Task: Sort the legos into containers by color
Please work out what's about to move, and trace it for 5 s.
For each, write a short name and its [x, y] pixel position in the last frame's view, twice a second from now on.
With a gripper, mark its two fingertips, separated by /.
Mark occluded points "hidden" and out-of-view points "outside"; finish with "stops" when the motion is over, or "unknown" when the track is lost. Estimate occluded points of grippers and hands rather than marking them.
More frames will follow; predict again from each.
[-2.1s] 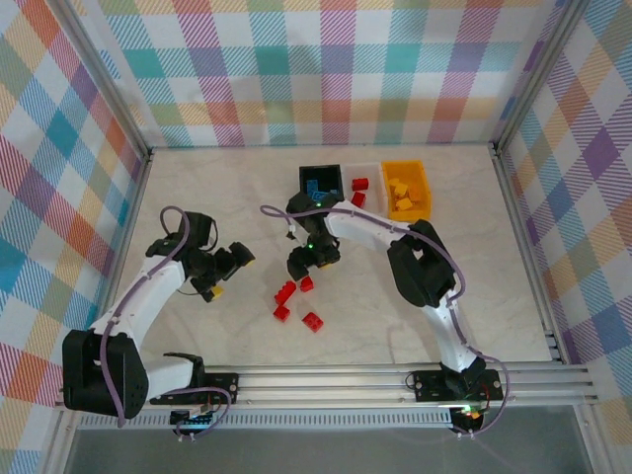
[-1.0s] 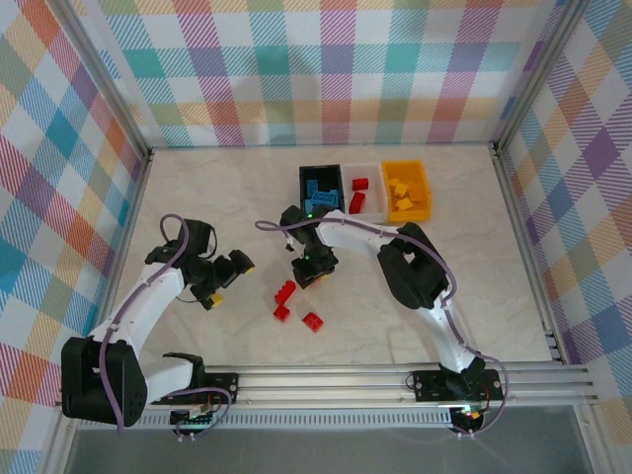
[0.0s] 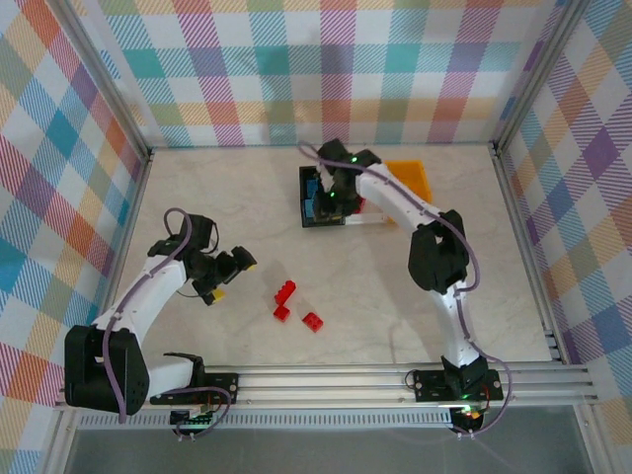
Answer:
red lego brick: [312, 321] [312, 321] [312, 321] [312, 321] [312, 321] [313, 321] [316, 319] [322, 310] hidden [367, 188] hidden
robot's left gripper: [224, 292]/[250, 268] [225, 289]/[252, 266] [223, 291]/[251, 269] [225, 289]/[252, 266] [219, 302]/[243, 276] [216, 306]/[240, 280] [216, 310]/[240, 283] [218, 314]/[241, 287] [219, 307]/[242, 279] [223, 294]/[250, 271] [224, 294]/[251, 272]
robot's right gripper: [321, 218]/[332, 216] [356, 176]/[367, 177] [354, 184]/[371, 186] [307, 247]/[331, 240] [310, 314]/[331, 299] [304, 326]/[322, 308] [309, 323]/[323, 307] [314, 316]/[323, 307] [337, 245]/[348, 240] [352, 183]/[366, 182] [337, 192]/[362, 189]

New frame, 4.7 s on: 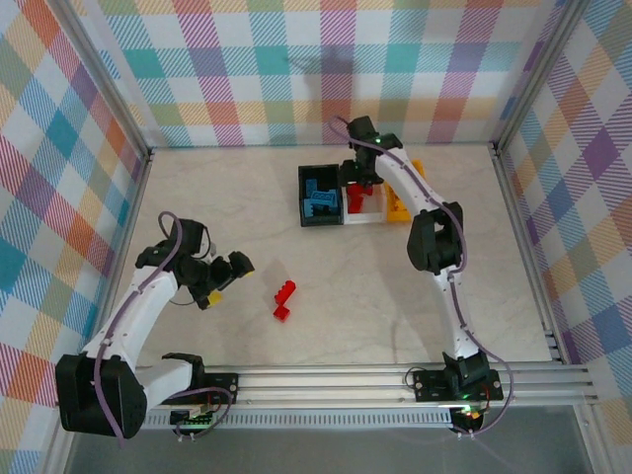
long red lego brick: [285, 292] [285, 292] [285, 292] [285, 292] [285, 293] [283, 293] [284, 294] [283, 295] [285, 296] [287, 296] [300, 287]
robot's left gripper: [223, 296]/[250, 274] [223, 292]/[250, 269] [214, 301]/[240, 276] [211, 306]/[238, 281] stops
robot's right gripper: [348, 181]/[367, 179] [305, 237]/[329, 229] [283, 285]/[309, 280] [277, 286]/[303, 285] [276, 286]/[300, 286] [271, 284]/[291, 284] [279, 291]/[304, 289] [266, 292]/[290, 289] [270, 297]/[294, 295] [278, 298]/[297, 294] [300, 293]/[312, 290]

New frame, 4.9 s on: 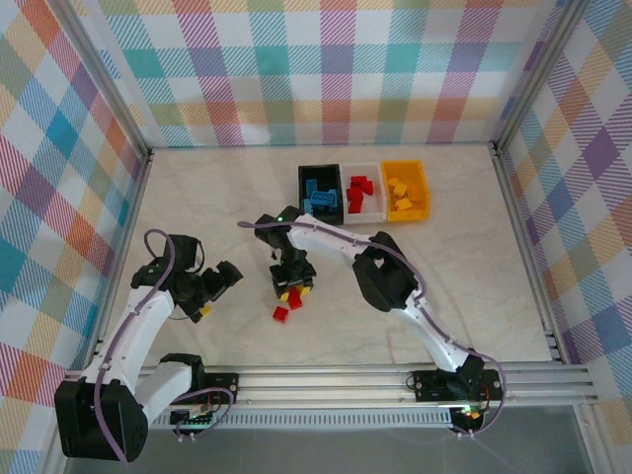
long red lego brick: [293, 297] [327, 247] [362, 198] [369, 197] stops
square red lego brick: [280, 314] [280, 314] [280, 314] [280, 314] [280, 314] hidden hidden hidden [298, 285] stops
robot's left gripper: [210, 307]/[236, 281] [214, 305]/[238, 279] [229, 299]/[255, 276] [236, 290]/[264, 269] [221, 292]/[246, 267] [212, 304]/[234, 276] [211, 308]/[232, 278] [212, 312]/[233, 282] [212, 313]/[233, 283] [211, 306]/[233, 277] [212, 303]/[234, 273]
robot's right gripper: [289, 297]/[302, 293] [331, 265]/[342, 264] [361, 177]/[371, 179] [350, 182]/[369, 186] [296, 281]/[316, 272] [280, 323]/[295, 300] [276, 317]/[288, 291] [282, 315]/[290, 297] [291, 294]/[299, 282] [338, 203]/[354, 201] [282, 299]/[302, 283]

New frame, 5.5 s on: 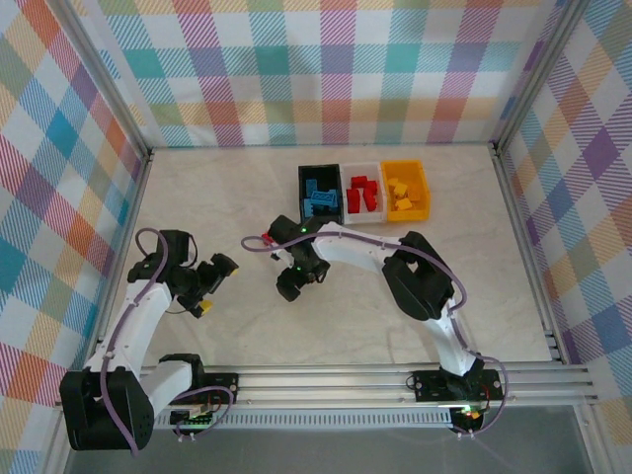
square red lego brick: [269, 237] [257, 225] [256, 224] [256, 224] [256, 224] [255, 225] [301, 211] [347, 196] [366, 193] stops
robot's left gripper: [211, 302]/[233, 272] [207, 295]/[231, 268] [230, 237]/[259, 220] [239, 234]/[266, 216] [246, 234]/[266, 218] [252, 231]/[260, 225] [271, 215]/[279, 210] [353, 178]/[360, 173] [360, 191]/[376, 178] [315, 177]/[347, 169] [193, 236]/[229, 229]
robot's right gripper: [291, 295]/[311, 276] [284, 284]/[305, 268] [299, 251]/[324, 244] [304, 264]/[329, 259] [304, 267]/[329, 262] [305, 268]/[329, 263] [341, 237]/[365, 240] [384, 230]/[407, 242] [389, 231]/[412, 244] [411, 216]/[441, 221] [413, 228]/[443, 229]

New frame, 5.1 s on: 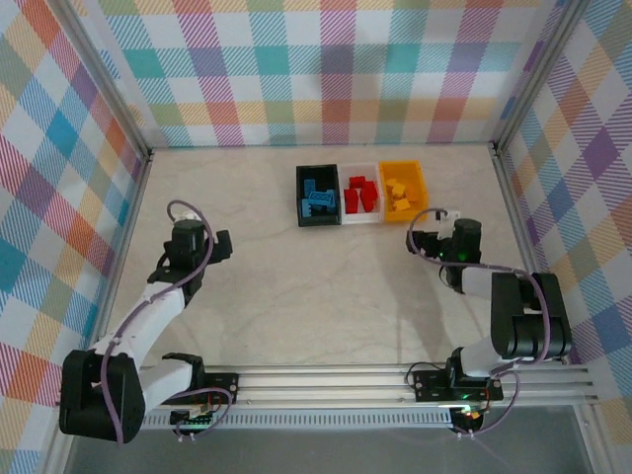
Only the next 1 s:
robot's left gripper: [183, 242]/[219, 235] [193, 239]/[227, 235] [205, 239]/[237, 237]

